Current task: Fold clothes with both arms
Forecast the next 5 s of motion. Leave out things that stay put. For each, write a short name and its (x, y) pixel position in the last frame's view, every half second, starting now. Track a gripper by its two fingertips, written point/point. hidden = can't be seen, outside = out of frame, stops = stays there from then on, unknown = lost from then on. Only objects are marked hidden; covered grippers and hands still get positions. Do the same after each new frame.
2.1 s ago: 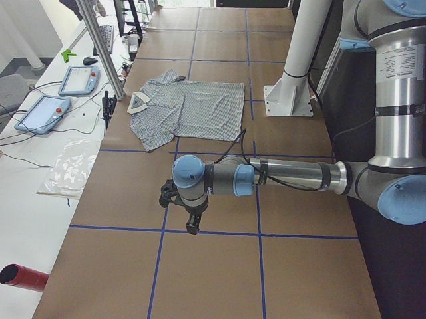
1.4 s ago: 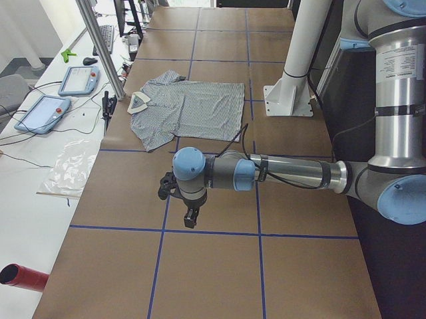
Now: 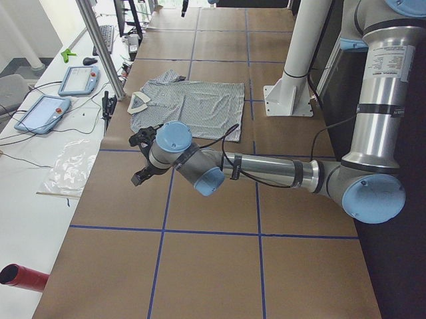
robot's right gripper: (181, 19)/(182, 15) (170, 52)/(173, 48) (168, 68)/(171, 64) (169, 71)/(172, 66) (169, 72)/(172, 68) (170, 73)/(172, 69) (170, 72)/(171, 71) (168, 71)/(168, 71) (165, 77)/(166, 77) (161, 80)/(161, 80) (158, 82)/(160, 81)

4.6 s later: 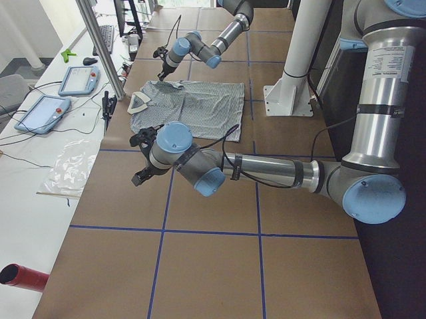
robot's left gripper: (140, 182)/(160, 169) (140, 182)/(161, 169) (137, 178)/(157, 164) (128, 151)/(142, 135) (136, 138)/(144, 123) (146, 147)/(148, 137) (147, 152)/(150, 143) (146, 152)/(148, 144) (146, 153)/(148, 146) (146, 146)/(146, 146) (146, 124)/(146, 124)
robot's right gripper: (161, 81)/(161, 81) (158, 83)/(161, 81) (155, 83)/(162, 75) (156, 67)/(160, 58) (167, 44)/(168, 37) (175, 35)/(174, 29) stops

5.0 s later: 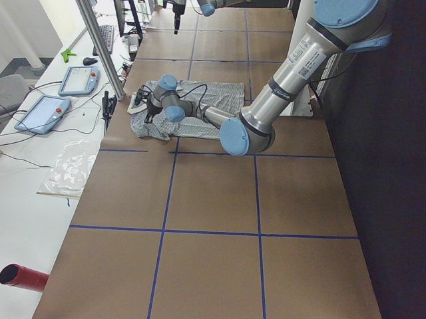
robot's left gripper: (146, 124)/(146, 124) (155, 110)/(155, 110) (157, 108)/(158, 104) (168, 108)/(173, 96) (188, 113)/(194, 100) (213, 135)/(216, 121) (228, 142)/(228, 133) (232, 142)/(231, 135) (233, 142)/(233, 135) stops
robot's right gripper: (175, 35)/(175, 28) (175, 35)/(175, 29) (175, 35)/(175, 29) (184, 46)/(187, 41) (217, 63)/(222, 58) (239, 70)/(244, 66) stops

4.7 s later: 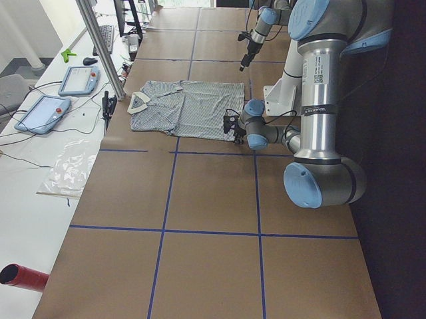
striped polo shirt: (188, 108) (188, 108) (188, 108) (188, 108) (188, 108) (188, 108) (188, 108) (188, 108) (189, 108) (190, 105) (206, 102)
robot's left gripper: (235, 142)/(234, 136) (235, 142)/(235, 137) (235, 139)/(235, 138) (235, 137)/(235, 136) (235, 136)/(235, 136) (235, 136)/(235, 135) (236, 136)/(236, 135) (236, 135)/(236, 135) (236, 135)/(236, 135) (241, 117)/(241, 117) (259, 88)/(259, 88)
robot's right gripper: (240, 71)/(246, 67) (240, 71)/(246, 67) (241, 72)/(246, 68) (243, 80)/(247, 76) (242, 83)/(246, 79) (241, 84)/(244, 80) (240, 86)/(243, 83) (239, 87)/(242, 84) (240, 85)/(241, 85) (242, 73)/(242, 73) (253, 52)/(253, 52)

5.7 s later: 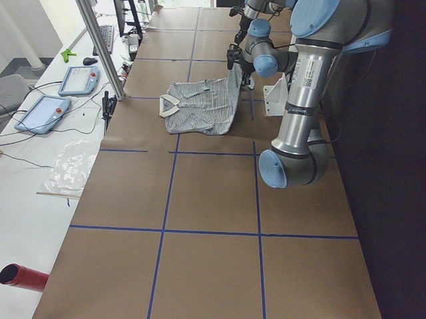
striped polo shirt: (203, 105) (200, 106) (196, 106) (194, 107) stops
robot's left gripper: (244, 85)/(244, 85) (214, 92)/(214, 92) (187, 105)/(187, 105) (172, 122)/(172, 121) (169, 125)/(169, 125) (169, 127)/(169, 127) (170, 129)/(170, 129) (170, 130)/(173, 122) (187, 126)/(193, 113) (210, 127)/(212, 114) (217, 131)/(217, 123)
robot's right gripper: (236, 50)/(236, 50) (212, 55)/(212, 55) (192, 66)/(192, 66) (183, 73)/(183, 73) (181, 73)/(181, 73) (180, 74)/(180, 73) (179, 76)/(179, 76) (176, 76)/(180, 72) (177, 67)/(181, 60) (178, 63)/(181, 56) (178, 62)/(181, 56)

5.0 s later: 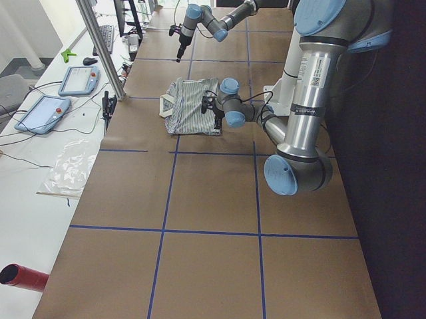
striped polo shirt: (192, 106) (192, 106) (192, 106) (192, 106) (190, 108) (181, 116) (173, 123) (167, 128) stops
robot's left gripper: (217, 131)/(217, 123) (217, 133)/(218, 126) (218, 135)/(218, 128) (217, 133)/(217, 130) (216, 134)/(216, 134) (184, 149)/(184, 149) (136, 150)/(136, 150) (123, 155)/(125, 152) (120, 157)/(130, 147) stops
robot's right gripper: (178, 62)/(181, 56) (178, 62)/(181, 56) (178, 62)/(181, 56) (178, 62)/(181, 56) (178, 62)/(181, 56) (178, 62)/(181, 56) (178, 62)/(181, 56) (176, 64)/(180, 58) (166, 78)/(174, 73) (165, 95)/(173, 92) (168, 103)/(176, 99)

